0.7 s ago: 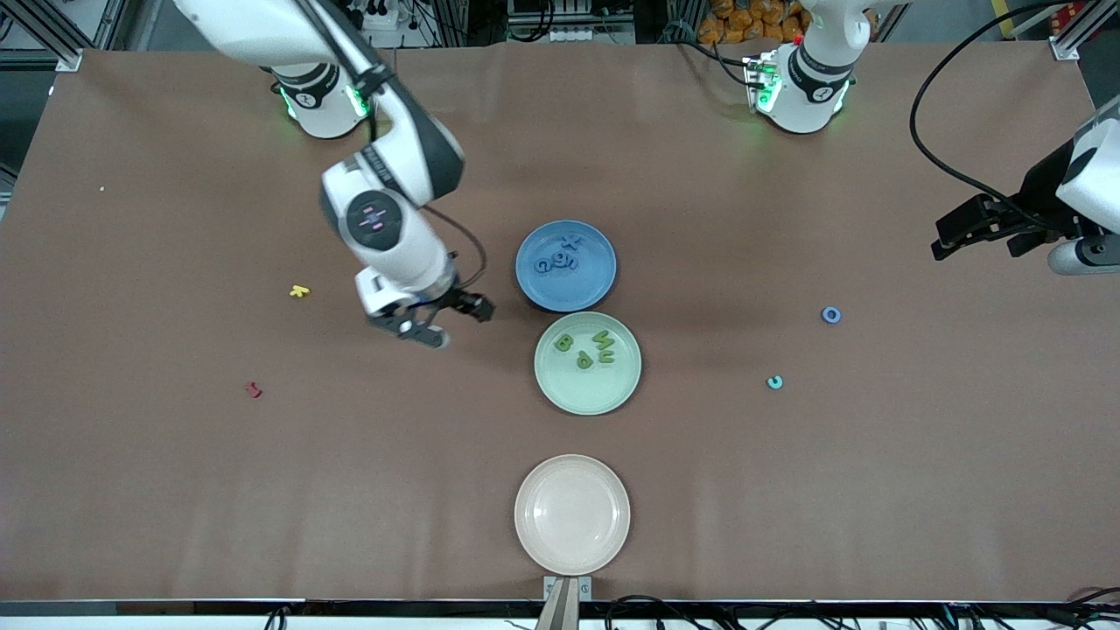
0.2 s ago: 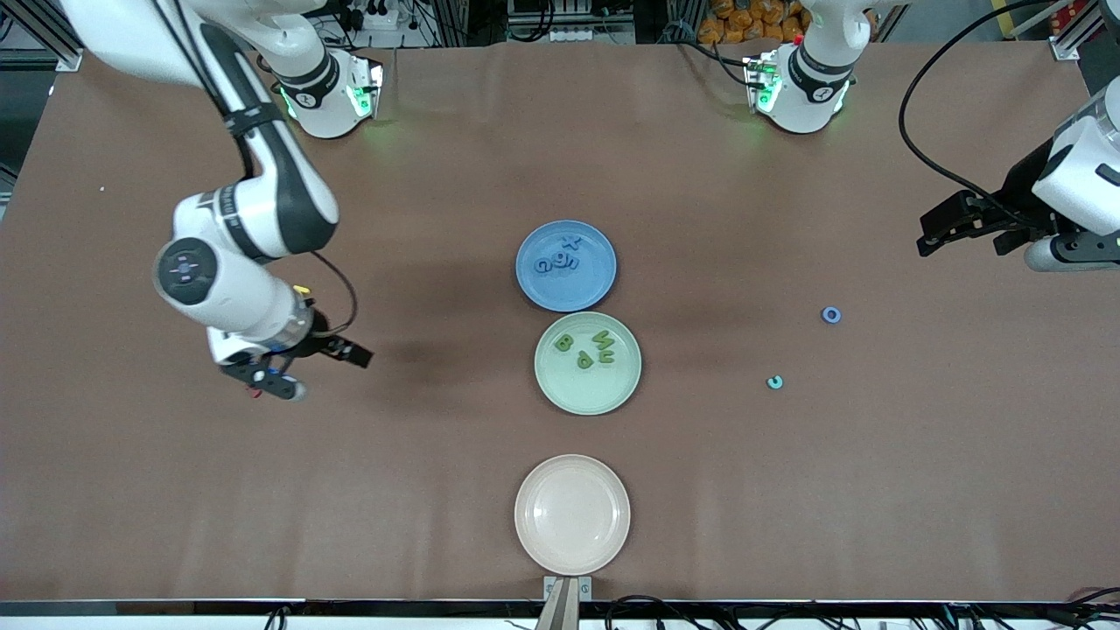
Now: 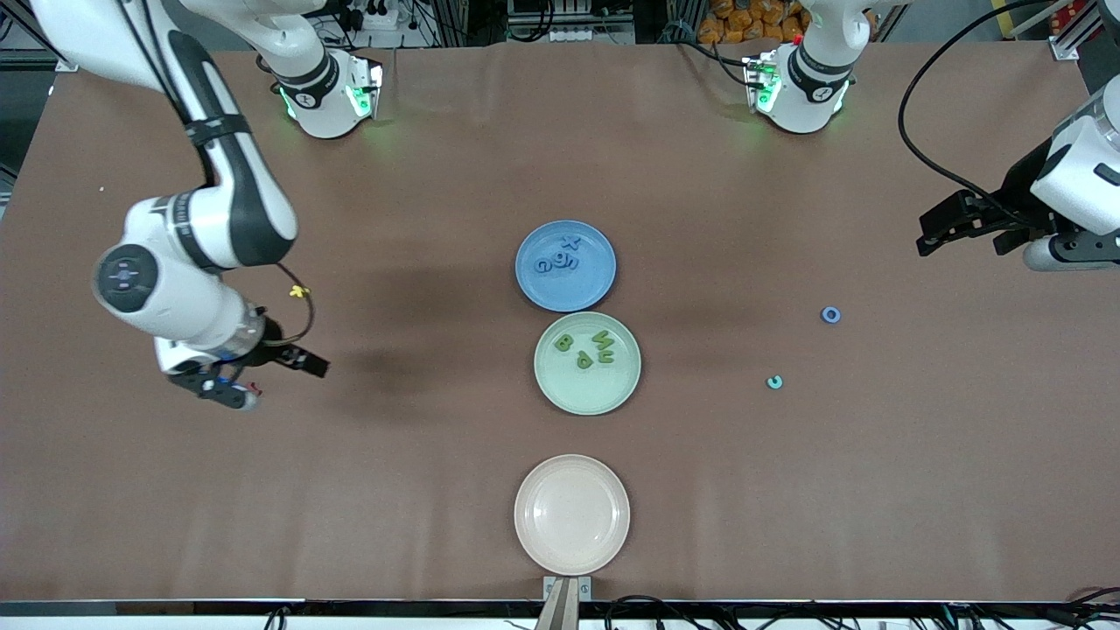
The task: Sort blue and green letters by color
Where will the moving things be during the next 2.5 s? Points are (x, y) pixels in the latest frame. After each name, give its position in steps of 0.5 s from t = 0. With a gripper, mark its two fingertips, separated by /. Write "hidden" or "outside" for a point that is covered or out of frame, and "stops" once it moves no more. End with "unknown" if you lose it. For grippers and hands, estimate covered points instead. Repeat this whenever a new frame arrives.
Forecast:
robot's right gripper: (276, 354)/(320, 372) (181, 356)/(231, 369) (87, 313)/(149, 323) (24, 248)/(96, 259) (21, 235)/(95, 247) (20, 235)/(93, 247)

